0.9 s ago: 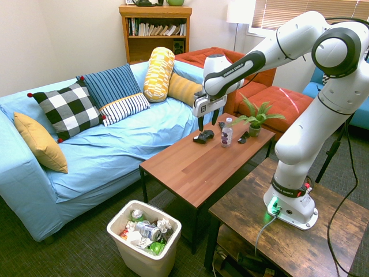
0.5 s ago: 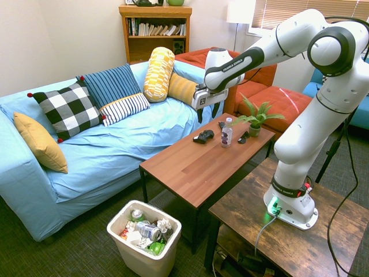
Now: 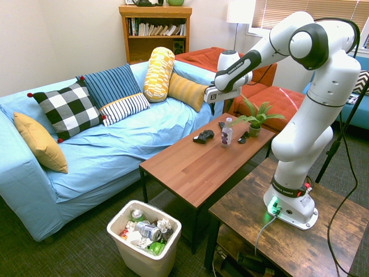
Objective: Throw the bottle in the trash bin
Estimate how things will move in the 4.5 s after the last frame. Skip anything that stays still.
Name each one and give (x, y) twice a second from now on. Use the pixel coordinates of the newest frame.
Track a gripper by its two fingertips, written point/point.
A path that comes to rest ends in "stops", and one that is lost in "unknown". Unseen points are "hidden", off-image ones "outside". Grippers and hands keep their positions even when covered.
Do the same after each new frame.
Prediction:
clear plastic bottle with purple label: (227, 133) (227, 133) (227, 133) (227, 133) (227, 133) (226, 132) (212, 125) (179, 141) (154, 167) (139, 197)
robot gripper: (213, 115)/(227, 111) (223, 117)/(237, 114) (222, 124)/(236, 122) (221, 127)/(235, 125) (222, 127)/(232, 125) (223, 126)/(230, 125) (210, 117)/(217, 116) (177, 135)/(185, 133) (151, 162)/(159, 158) (133, 193)/(141, 188)

